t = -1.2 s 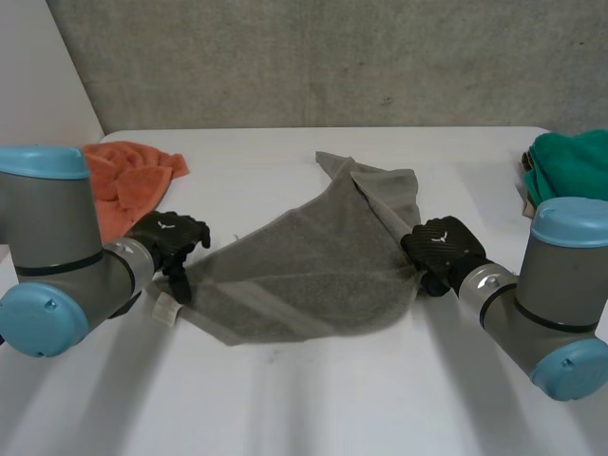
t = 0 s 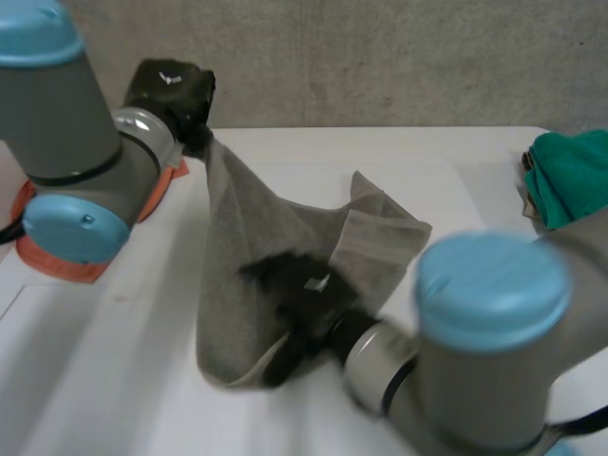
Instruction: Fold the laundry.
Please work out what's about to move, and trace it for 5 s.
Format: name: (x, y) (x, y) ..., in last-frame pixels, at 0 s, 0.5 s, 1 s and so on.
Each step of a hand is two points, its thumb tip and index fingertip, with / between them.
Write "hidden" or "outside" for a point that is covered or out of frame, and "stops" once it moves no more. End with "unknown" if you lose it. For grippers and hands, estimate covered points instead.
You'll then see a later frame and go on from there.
gray towel: (290, 261) (289, 234) (295, 191) (319, 154) (321, 200) (324, 230) (321, 200) (310, 187) (315, 217) (318, 219) (321, 236)
left black-gloved robot hand: (200, 152)/(207, 138) (190, 85)/(198, 63) (187, 105)/(198, 86) (188, 175)/(201, 158) (184, 243)/(202, 210) (181, 274)/(200, 236) (178, 196)/(186, 185) (170, 189)/(179, 178) (152, 206)/(163, 187) (151, 207)/(163, 189) (128, 249)/(145, 231)
right black-gloved robot hand: (272, 380)/(241, 272) (366, 209)/(341, 151) (376, 176)/(365, 160) (423, 180)/(407, 159) (422, 221)/(395, 188) (423, 229)/(393, 192) (429, 183)/(415, 161) (437, 237)/(416, 208) (456, 237)/(414, 195) (450, 250)/(413, 225) (507, 274)/(479, 254)

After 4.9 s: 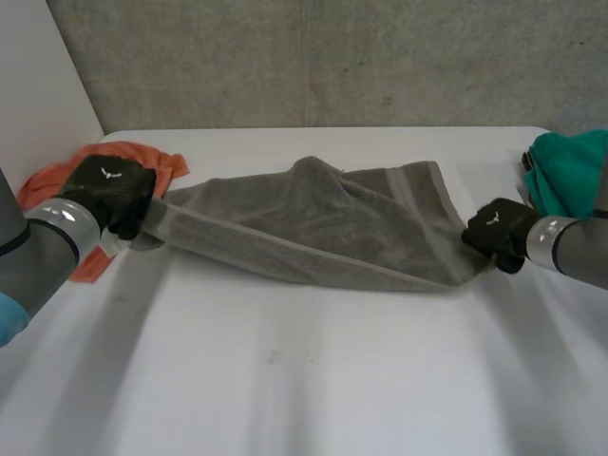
gray towel: (321, 227) (321, 272) (328, 249) (321, 247) (321, 247) (315, 162) (315, 230) (306, 239) (310, 253) (314, 267) (319, 229)
left black-gloved robot hand: (129, 235)/(143, 219) (122, 307)/(152, 281) (161, 211)/(187, 174) (160, 250)/(181, 199) (171, 261)/(186, 239) (146, 90)/(152, 68) (136, 246)/(149, 229) (140, 266)/(157, 213) (135, 256)/(154, 217) (130, 246)/(152, 221) (139, 214)/(156, 197)
right black-gloved robot hand: (500, 264)/(472, 244) (535, 313)/(508, 293) (494, 201)/(483, 178) (480, 219)/(466, 191) (487, 227)/(472, 199) (478, 115)/(473, 86) (490, 234)/(480, 207) (487, 260)/(478, 238) (500, 264)/(485, 242) (513, 268)/(491, 245) (509, 231)/(492, 209)

